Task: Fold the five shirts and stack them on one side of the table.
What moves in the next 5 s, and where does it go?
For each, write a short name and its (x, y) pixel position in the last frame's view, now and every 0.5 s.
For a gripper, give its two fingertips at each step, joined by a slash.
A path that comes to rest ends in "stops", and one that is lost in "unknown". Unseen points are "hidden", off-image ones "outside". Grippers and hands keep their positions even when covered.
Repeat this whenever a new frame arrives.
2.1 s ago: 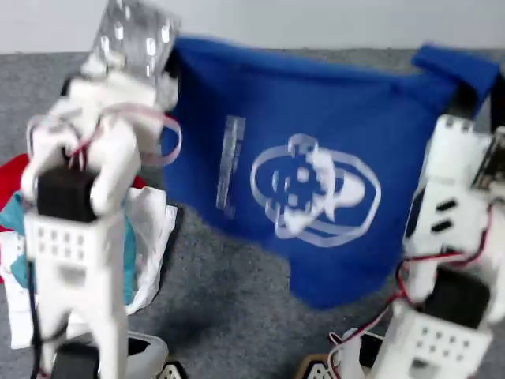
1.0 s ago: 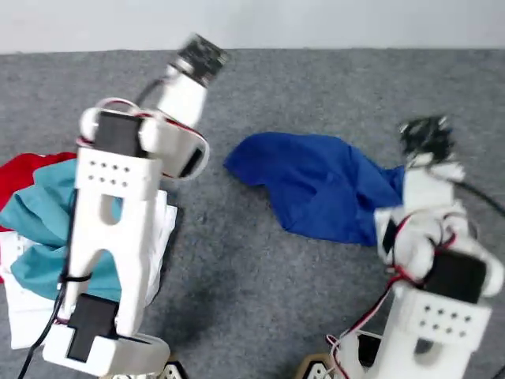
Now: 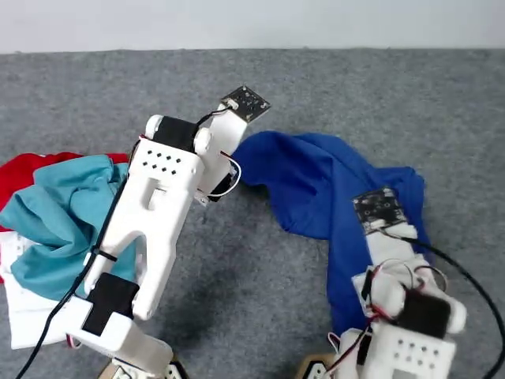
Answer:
blue T-shirt: (349, 217) (349, 217) (349, 217) (349, 217) (349, 217) (349, 217) (349, 217) (334, 216) (316, 215) (301, 214) (298, 211)
left gripper: (208, 178)/(225, 185) (208, 178)/(225, 185) (208, 178)/(225, 185) (240, 184)/(257, 193) (280, 192)/(298, 204) (313, 199)/(329, 213) (317, 209)/(327, 218) (281, 192)/(290, 198) (236, 168)/(243, 172) (200, 149)/(206, 152) (187, 145)/(192, 147)
right gripper: (368, 291)/(385, 284) (373, 308)/(392, 293) (377, 314)/(390, 295) (385, 307)/(399, 294) (393, 296)/(412, 291) (400, 288)/(422, 290) (400, 288)/(422, 290) (373, 295)/(393, 290) (340, 302)/(358, 291) (309, 315)/(322, 296) (291, 321)/(301, 301)

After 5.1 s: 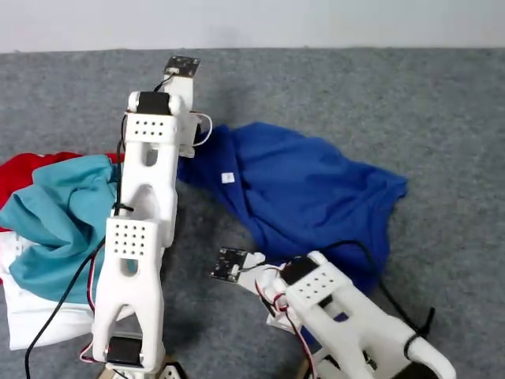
blue T-shirt: (297, 211) (297, 211) (296, 206) (294, 202) (294, 198) (294, 194) (294, 191) (294, 191) (295, 193) (295, 196) (294, 198)
left gripper: (183, 144)/(189, 146) (183, 144)/(189, 146) (183, 144)/(189, 146) (183, 144)/(189, 146) (183, 146)/(189, 148) (184, 150)/(190, 152) (185, 152)/(190, 155) (185, 153)/(190, 155) (184, 157)/(191, 159) (185, 161)/(193, 163) (189, 156)/(203, 158)
right gripper: (288, 321)/(297, 301) (290, 311)/(296, 300) (296, 304)/(301, 295) (302, 296)/(307, 290) (305, 292)/(310, 286) (306, 289)/(311, 284) (309, 285)/(314, 279) (323, 271)/(328, 266) (336, 247)/(342, 243) (346, 224)/(352, 219) (344, 228)/(350, 224)

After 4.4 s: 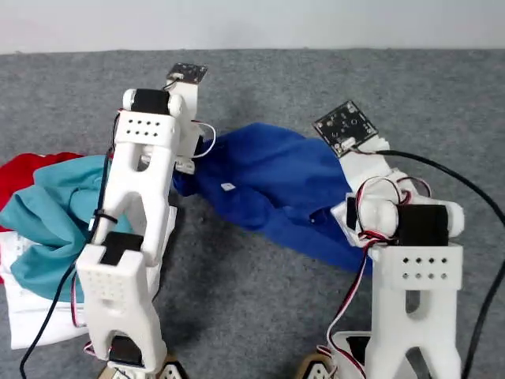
blue T-shirt: (295, 195) (295, 198) (294, 201) (294, 203) (294, 203) (289, 201) (282, 190) (278, 200) (275, 216) (272, 229) (272, 229)
left gripper: (184, 162)/(191, 164) (188, 157)/(201, 159) (192, 152)/(211, 154) (196, 150)/(219, 151) (201, 156)/(222, 157) (208, 156)/(215, 158) (205, 126)/(211, 128) (196, 145)/(206, 149) (186, 177)/(200, 182) (179, 204)/(194, 210) (182, 211)/(192, 216)
right gripper: (346, 223)/(352, 218) (344, 227)/(350, 223) (342, 232)/(348, 228) (341, 236)/(346, 231) (341, 236)/(346, 231) (341, 236)/(346, 231) (341, 236)/(346, 231) (341, 238)/(346, 233) stops

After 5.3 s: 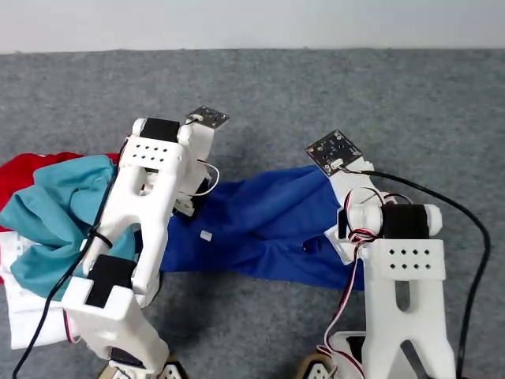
blue T-shirt: (272, 229) (292, 229) (312, 229) (317, 227) (300, 223) (284, 220) (261, 234) (259, 235) (259, 235) (258, 233) (257, 228)
left gripper: (184, 216)/(190, 219) (156, 199)/(163, 201) (127, 183)/(136, 184) (117, 162)/(125, 163) (132, 135)/(140, 137) (147, 108)/(155, 111) (161, 93)/(168, 95) (150, 124)/(157, 126) (150, 124)/(158, 126) stops
right gripper: (340, 241)/(346, 236) (391, 227)/(401, 224) (442, 213)/(455, 211) (470, 183)/(485, 181) (465, 127)/(477, 126) (459, 70)/(469, 70) (402, 72)/(438, 75) (281, 155)/(304, 146) (257, 150)/(276, 143) (248, 140)/(262, 134) (261, 124)/(271, 119)

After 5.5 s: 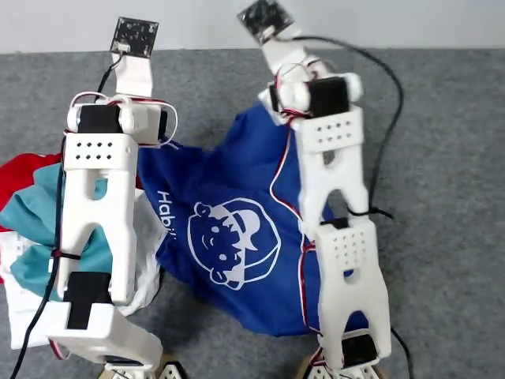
blue T-shirt: (256, 223) (278, 193) (297, 189) (288, 249) (294, 204) (280, 130) (280, 148) (280, 172) (275, 186) (272, 187) (271, 189)
left gripper: (151, 130)/(158, 132) (143, 129)/(150, 130) (105, 90)/(114, 92) (33, 118)/(47, 118) (84, 91)/(95, 93) (124, 32)/(132, 33) (155, 82)/(163, 84) (157, 108)/(164, 110) (162, 144)/(169, 145) (164, 174)/(171, 176) (165, 177)/(172, 179)
right gripper: (273, 108)/(280, 104) (340, 25)/(350, 22) (440, 82)/(456, 81) (502, 288)/(503, 290) (470, 80)/(486, 77) (394, 4)/(405, 2) (359, 42)/(367, 39) (356, 94)/(364, 92) (361, 126)/(368, 124) (356, 184)/(363, 182) (349, 220)/(358, 218)

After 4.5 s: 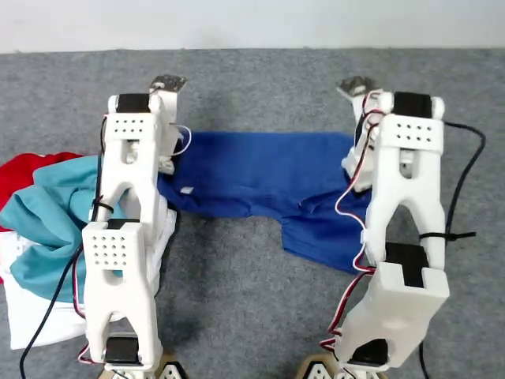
blue T-shirt: (272, 187) (271, 189) (270, 189) (270, 189) (270, 189) (270, 189) (270, 189) (270, 189) (270, 188) (268, 185) (264, 179)
left gripper: (164, 174)/(171, 176) (165, 177)/(172, 179) (159, 178)/(174, 182) (160, 179)/(183, 185) (166, 177)/(190, 183) (132, 156)/(155, 158) (101, 199)/(125, 197) (92, 208)/(116, 204) (92, 208)/(116, 204) (92, 208)/(116, 204) (104, 209)/(128, 206)
right gripper: (356, 184)/(363, 182) (349, 220)/(358, 218) (345, 234)/(364, 229) (365, 207)/(386, 203) (363, 220)/(380, 212) (362, 258)/(370, 239) (368, 273)/(365, 253) (361, 275)/(360, 257) (358, 266)/(359, 257) (354, 245)/(355, 238) (344, 211)/(349, 205)

